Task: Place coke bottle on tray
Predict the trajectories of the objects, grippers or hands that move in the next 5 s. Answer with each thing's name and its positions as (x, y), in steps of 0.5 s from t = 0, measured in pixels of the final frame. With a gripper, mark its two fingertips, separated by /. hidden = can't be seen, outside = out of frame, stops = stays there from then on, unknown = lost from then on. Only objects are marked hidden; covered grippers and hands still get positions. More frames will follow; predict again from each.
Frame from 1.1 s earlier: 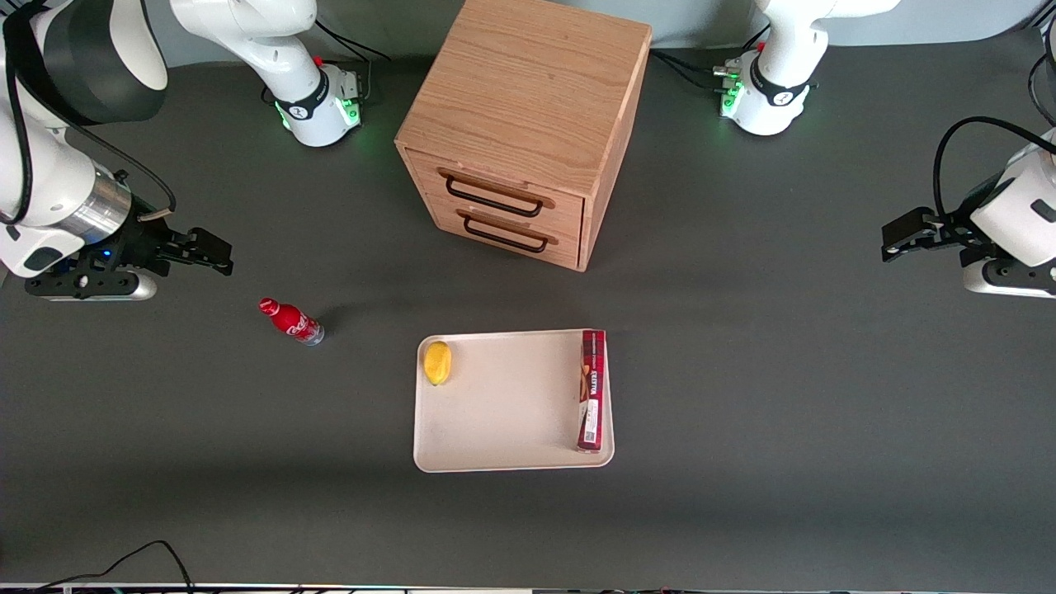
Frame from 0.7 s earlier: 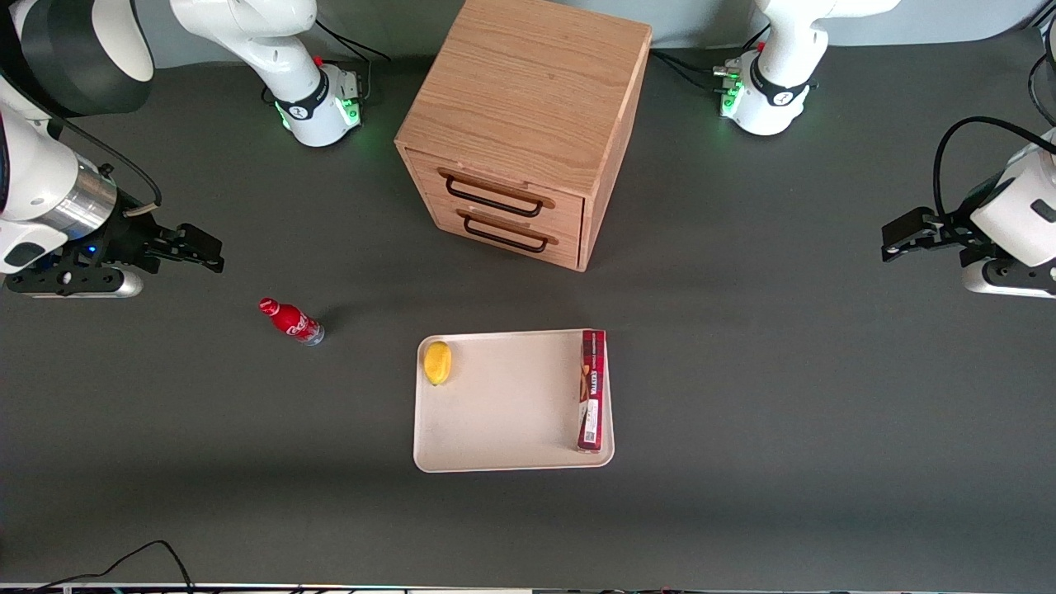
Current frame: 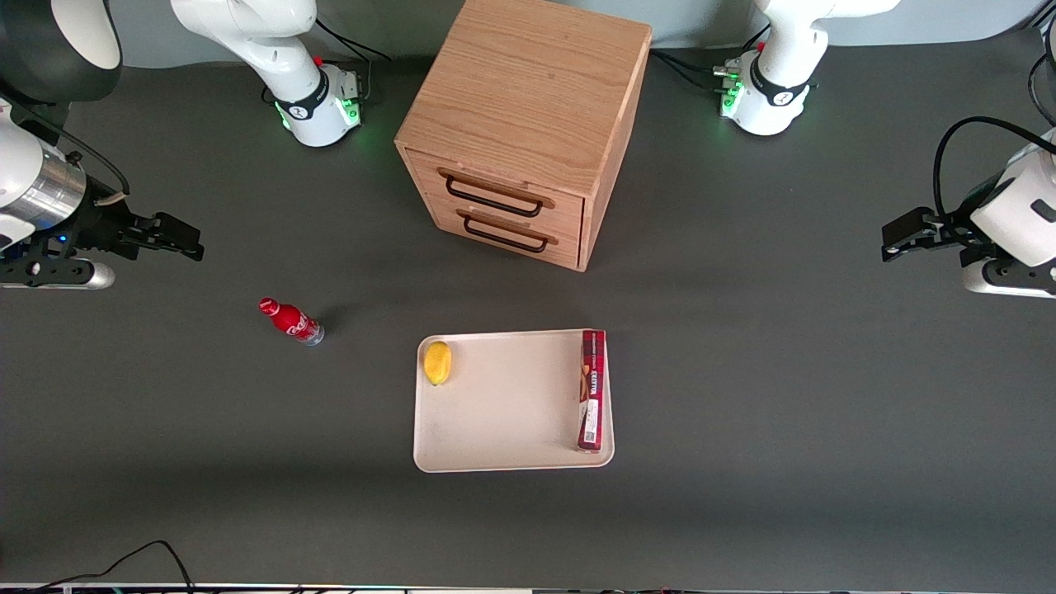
red coke bottle: (294, 322) (294, 322) (294, 322) (294, 322) (294, 322) (292, 321) (260, 303) (193, 267) (260, 313) (373, 376) (426, 418)
gripper: (141, 254)/(201, 255) (192, 289)/(245, 289) (228, 306)/(275, 305) (246, 312)/(290, 310) (251, 313)/(291, 311) (266, 314)/(281, 313) (228, 294)/(245, 294) (139, 251)/(160, 251) (204, 307)/(225, 308) (353, 366)/(372, 370) (404, 408)/(421, 412)

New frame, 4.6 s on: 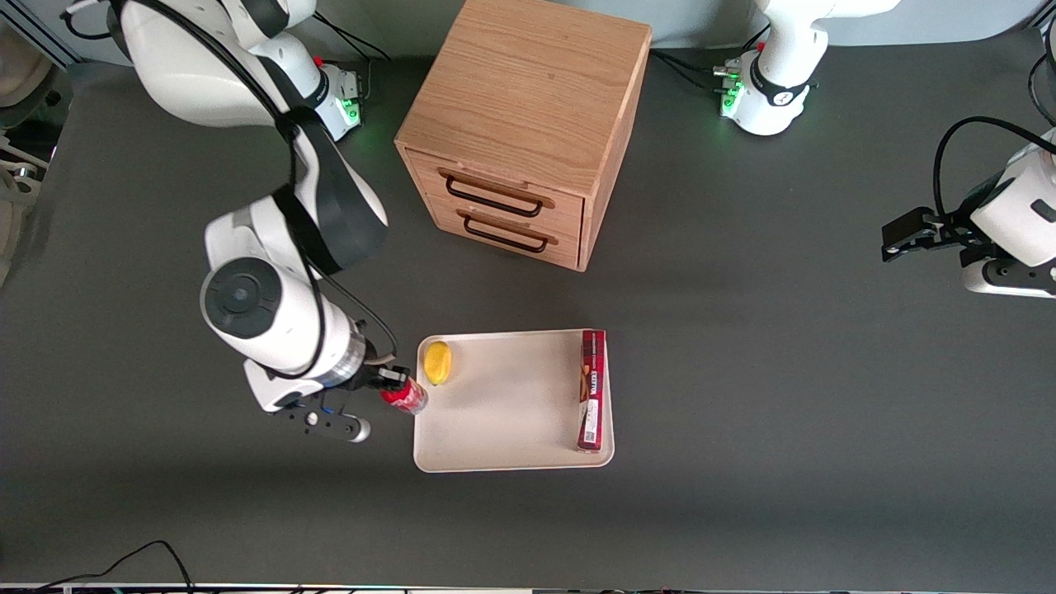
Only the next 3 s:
red coke bottle: (404, 393) (435, 427) (446, 441) stops
gripper: (376, 384)/(394, 387) (411, 414)/(427, 418) (423, 428)/(439, 432) (411, 425)/(448, 435) (377, 397)/(429, 412) (287, 341)/(342, 353) (197, 256)/(255, 262)

